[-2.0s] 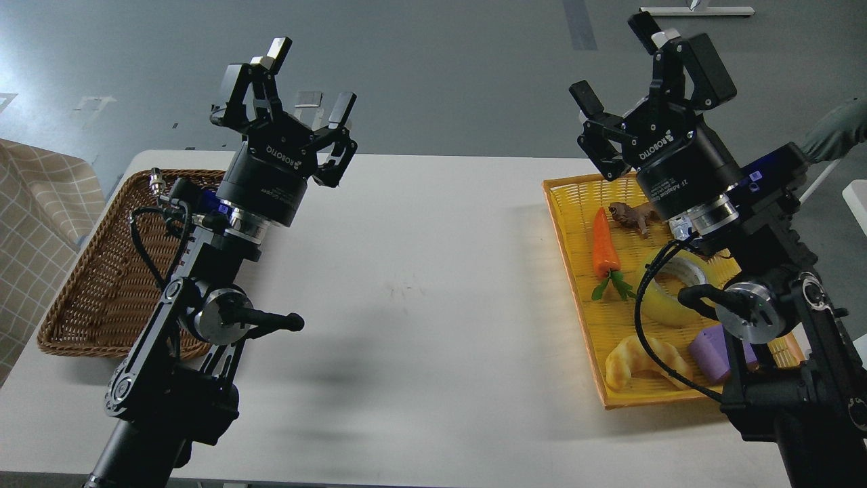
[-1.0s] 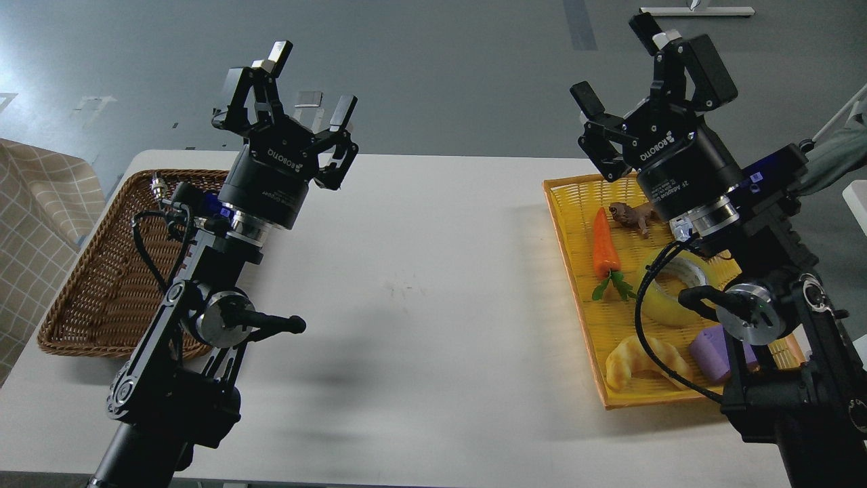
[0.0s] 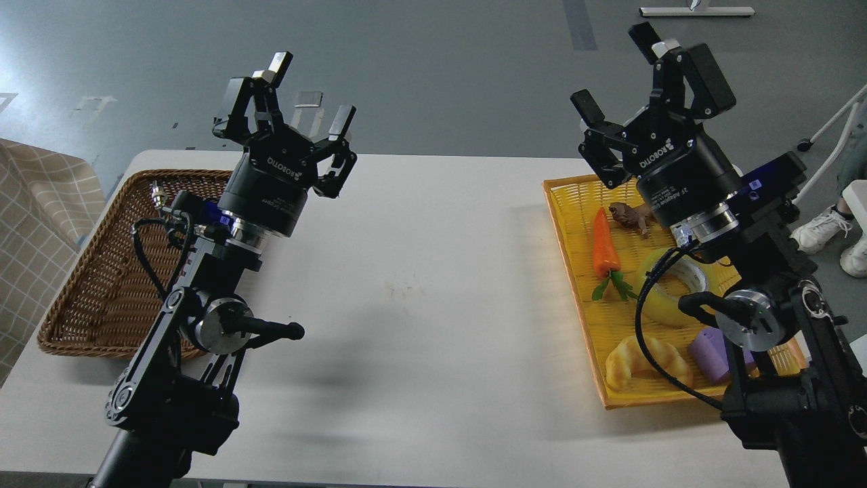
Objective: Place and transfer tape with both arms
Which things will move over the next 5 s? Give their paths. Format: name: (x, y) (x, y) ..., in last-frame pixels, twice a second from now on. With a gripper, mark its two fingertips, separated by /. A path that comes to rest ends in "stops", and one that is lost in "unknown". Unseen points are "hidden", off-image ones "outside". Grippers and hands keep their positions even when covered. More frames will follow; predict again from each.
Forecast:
robot's left gripper: (284, 55)/(344, 104) (284, 54)/(344, 103) (285, 54)/(345, 103) (285, 46)/(346, 95) (280, 50)/(341, 99) (283, 48)/(344, 97) (284, 37)/(346, 87) (270, 33)/(333, 84) (259, 30)/(323, 81) stops
robot's right gripper: (638, 25)/(580, 88) (639, 31)/(581, 93) (638, 31)/(581, 93) (645, 14)/(583, 79) (631, 24)/(575, 88) (628, 19)/(574, 85) outside/(648, 19) outside/(663, 42) (700, 112)/(752, 120) (704, 215)/(754, 222) (702, 259)/(753, 254)

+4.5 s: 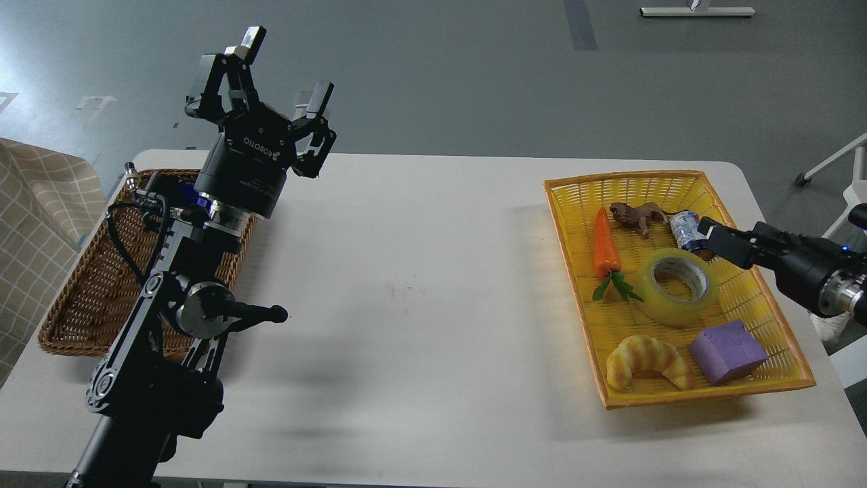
robot's left gripper: (257, 30)/(321, 80) (257, 28)/(322, 79) (259, 29)/(323, 79) (259, 29)/(323, 79) (258, 30)/(321, 81) (252, 35)/(314, 85) (249, 37)/(311, 87) (241, 37)/(304, 87) (240, 39)/(303, 88) (243, 42)/(305, 91) (248, 41)/(310, 91)
robot's right gripper: (703, 219)/(752, 225) (702, 259)/(753, 255) (693, 251)/(743, 247) (679, 259)/(728, 252) (665, 261)/(713, 255) (665, 262)/(712, 256) (675, 268)/(720, 264) (668, 270)/(693, 268) (674, 267)/(688, 266) (678, 282)/(686, 281) (694, 279)/(702, 278)

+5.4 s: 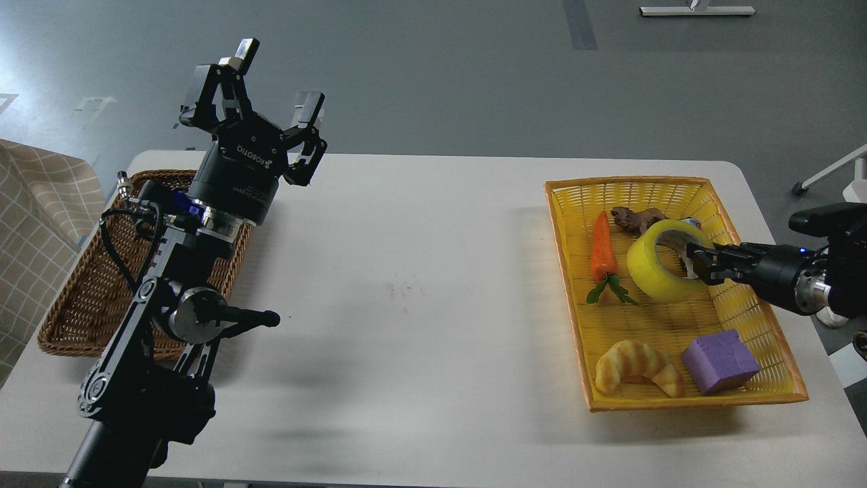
yellow tape roll: (671, 260) (569, 252) (467, 256) (434, 277) (426, 282) stops
robot's left gripper: (250, 42)/(313, 91) (252, 44)/(313, 93) (244, 41)/(306, 89) (242, 42)/(304, 91) (240, 40)/(302, 89) (226, 43)/(288, 91) (208, 39)/(268, 89) outside/(253, 39) outside (442, 185)/(398, 163) (430, 241)/(390, 219)
robot's right gripper: (686, 246)/(694, 244) (588, 217)/(595, 213) (469, 237)/(475, 232) (440, 263)/(446, 258) (432, 267)/(444, 257) (423, 258)/(461, 232) (423, 72)/(471, 70) outside outside outside outside

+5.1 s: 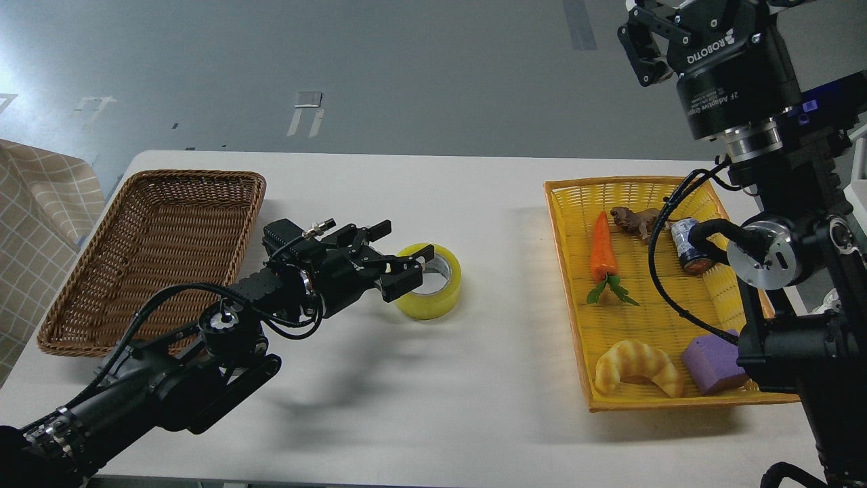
yellow tape roll: (425, 281) (425, 281) (427, 275) (421, 271) (421, 271) (421, 271) (421, 271) (421, 267) (416, 232) (412, 196) (303, 149)
robot's left gripper: (432, 249)/(392, 227) (445, 263)/(407, 235) (443, 273)/(409, 246) (445, 263)/(409, 237) (430, 244)/(394, 220) (427, 248)/(400, 230) (420, 253)/(393, 236) (409, 250)/(401, 246) (410, 246)/(410, 246) (396, 169)/(396, 169) (274, 116)/(272, 115)
robot's right gripper: outside outside outside outside/(638, 5) outside/(636, 20) outside/(636, 31) outside/(637, 36) outside/(637, 39) outside/(637, 51) stops

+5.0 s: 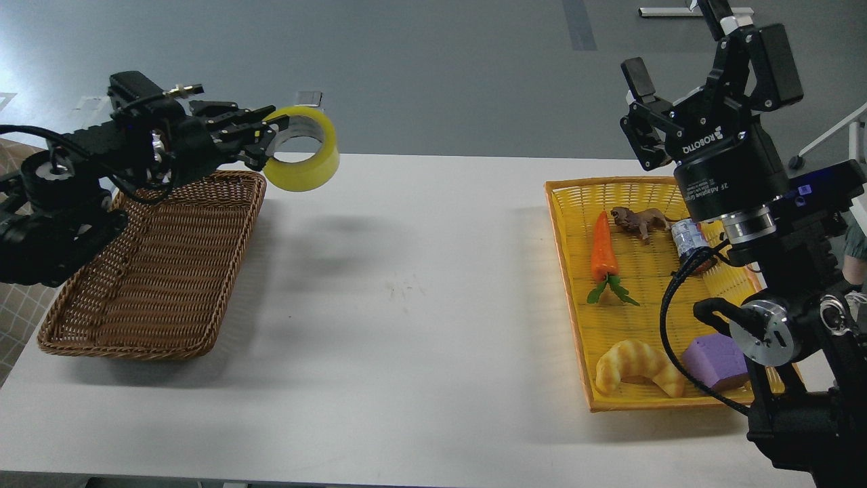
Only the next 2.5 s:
yellow tape roll: (299, 148) (139, 218) (140, 247) (155, 262) (161, 270) (161, 270)
robot's left gripper: (268, 116)/(266, 115) (110, 192)/(107, 191) (102, 220)/(95, 218) (141, 244)/(105, 235) (133, 207)/(83, 208) outside/(201, 45)
robot's right gripper: outside/(634, 56) (686, 4)/(616, 64) (685, 8)/(616, 68) (683, 16)/(617, 75) (683, 19)/(617, 78) outside/(616, 61)

